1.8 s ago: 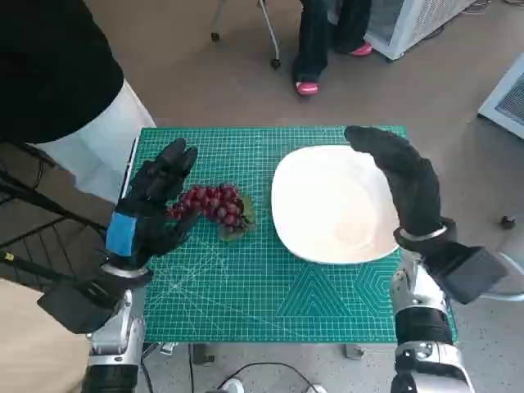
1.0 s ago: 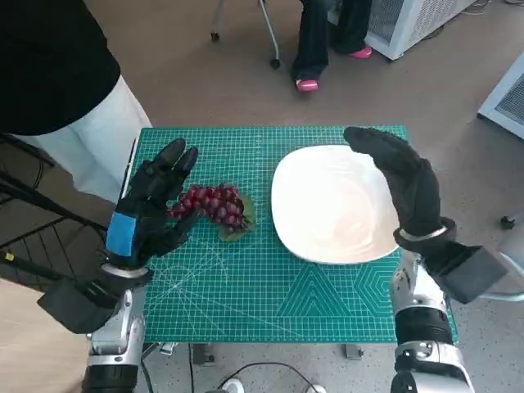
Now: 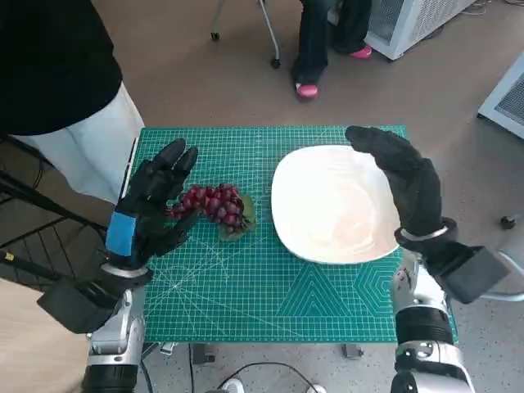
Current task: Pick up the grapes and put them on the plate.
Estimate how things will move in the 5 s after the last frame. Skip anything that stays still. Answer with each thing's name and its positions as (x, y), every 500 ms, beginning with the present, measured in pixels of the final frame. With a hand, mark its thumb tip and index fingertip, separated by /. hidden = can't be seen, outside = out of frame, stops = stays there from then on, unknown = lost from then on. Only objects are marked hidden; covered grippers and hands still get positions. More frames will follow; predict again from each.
left robot hand: (196, 213)/(195, 149) (196, 213)/(195, 149) (198, 212)/(191, 145) (200, 211)/(192, 142) (208, 213)/(207, 142) (215, 215)/(220, 149) (219, 217)/(229, 157) (221, 218)/(232, 166) (221, 218)/(231, 173) (220, 217)/(229, 174) (219, 214)/(227, 176)

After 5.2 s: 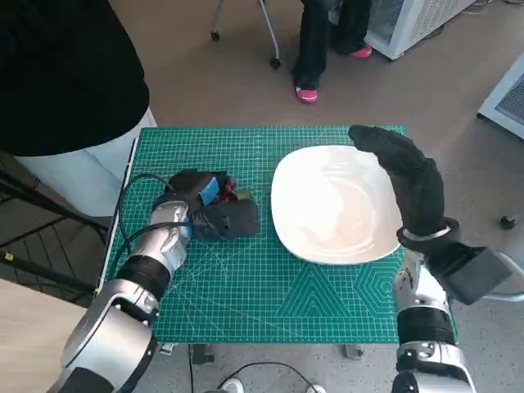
bunch of red grapes: (215, 202) (214, 204) (213, 205) (212, 204) (214, 193) (225, 172) (247, 171) (284, 181) (325, 182) (344, 192) (345, 195)
left robot hand: (219, 213)/(226, 178) (219, 211)/(225, 178) (218, 210)/(224, 178) (217, 208)/(223, 175) (219, 196)/(224, 160) (230, 178)/(236, 136) (252, 177)/(261, 131) (288, 188)/(301, 143) (330, 190)/(346, 144) (349, 200)/(370, 156) (351, 204)/(373, 160)
right robot hand: (383, 163)/(351, 131) (383, 163)/(351, 131) (382, 163)/(350, 131) (382, 163)/(350, 131) (382, 163)/(350, 132) (382, 163)/(350, 130) (385, 161)/(354, 129) (392, 162)/(360, 129) (409, 165)/(379, 131) stops

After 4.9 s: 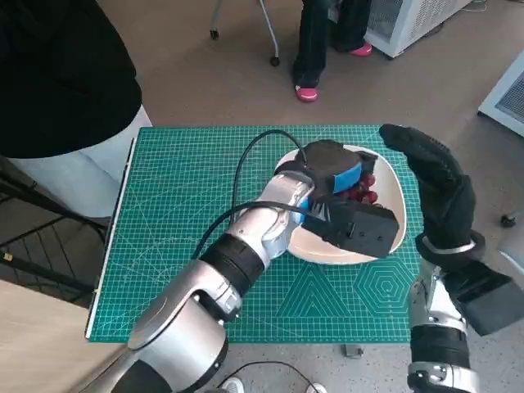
bunch of red grapes: (346, 195) (340, 203) (334, 225) stops
left robot hand: (352, 203)/(374, 160) (346, 207)/(368, 163) (347, 212)/(369, 169) (344, 206)/(364, 154) (309, 185)/(321, 126) (275, 165)/(278, 99) (219, 165)/(220, 110) (188, 170)/(183, 106) (194, 189)/(194, 118) (193, 195)/(193, 126) (193, 196)/(191, 128)
right robot hand: (411, 165)/(382, 130) (411, 165)/(381, 130) (410, 166)/(380, 131) (408, 166)/(379, 132) (404, 165)/(375, 130) (400, 164)/(370, 129) (393, 162)/(363, 129) stops

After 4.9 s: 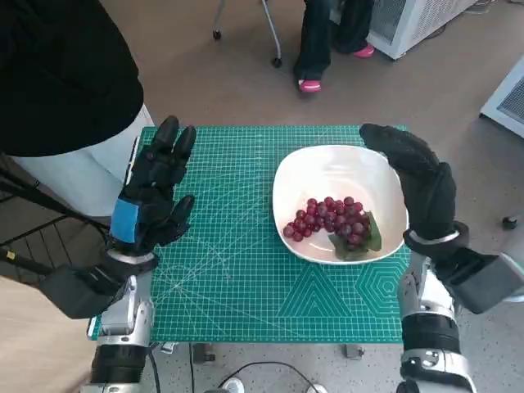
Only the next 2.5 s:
left robot hand: (192, 196)/(192, 128) (197, 195)/(190, 131) (202, 195)/(192, 134) (203, 198)/(193, 138) (204, 200)/(195, 141) (205, 203)/(196, 145)

